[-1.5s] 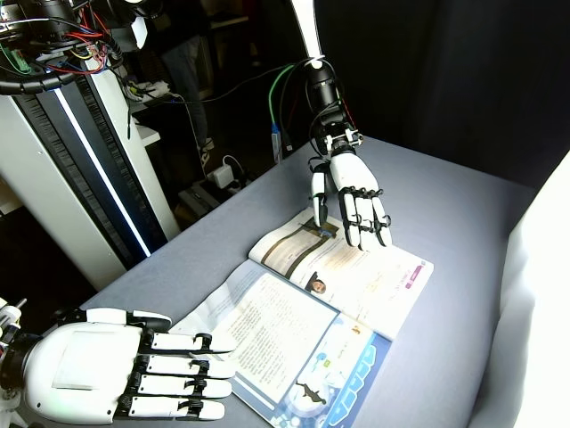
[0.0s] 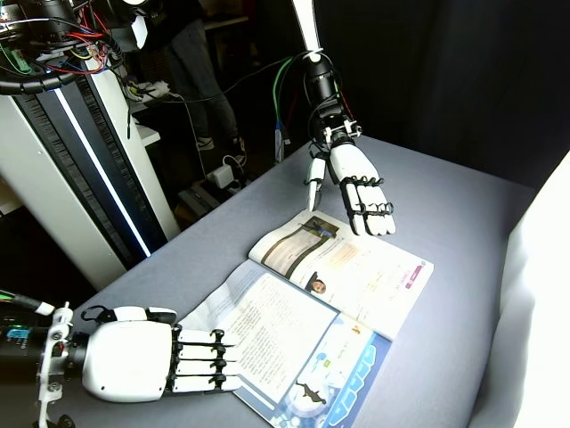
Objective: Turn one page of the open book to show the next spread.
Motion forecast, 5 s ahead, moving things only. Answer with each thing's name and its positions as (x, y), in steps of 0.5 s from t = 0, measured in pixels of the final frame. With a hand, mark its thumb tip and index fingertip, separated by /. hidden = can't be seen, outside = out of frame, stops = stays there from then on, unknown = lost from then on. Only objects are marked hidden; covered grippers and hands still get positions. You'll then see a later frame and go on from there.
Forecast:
blue and white book page: (285, 346) (293, 340) (319, 298) (337, 272) (330, 286) (302, 320) (284, 347) (285, 346) (289, 341) (303, 318) (331, 280)
left robot hand: (176, 317)/(239, 340) (193, 310)/(254, 332) (230, 276)/(286, 287) (266, 219)/(310, 210) (255, 180)/(296, 154) (223, 192)/(272, 169) (184, 266)/(260, 272) (189, 309)/(252, 330) (188, 316)/(249, 337) (209, 295)/(269, 310) (249, 245)/(297, 240)
right robot hand: (311, 210)/(359, 235) (310, 209)/(360, 232) (310, 211)/(356, 235) (312, 210)/(357, 235) (322, 206)/(361, 230) (329, 196)/(370, 215) (322, 195)/(371, 209) (323, 194)/(374, 207) (328, 195)/(379, 208) (330, 197)/(382, 210) (327, 202)/(377, 216)

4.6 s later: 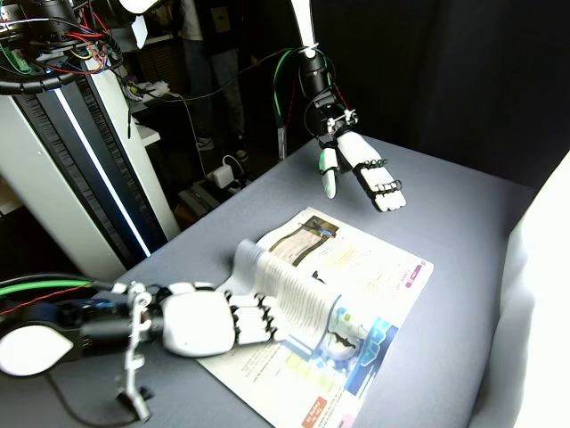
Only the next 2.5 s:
blue and white book page: (306, 312) (337, 272) (344, 266) (338, 271) stops
left robot hand: (215, 289)/(274, 302) (257, 235)/(303, 224) (272, 162)/(313, 133) (247, 191)/(318, 162) (196, 267)/(291, 257) (166, 317)/(233, 333)
right robot hand: (330, 198)/(383, 210) (326, 202)/(376, 218) (325, 198)/(370, 221) (329, 196)/(383, 208) (331, 186)/(392, 192) (337, 178)/(400, 169)

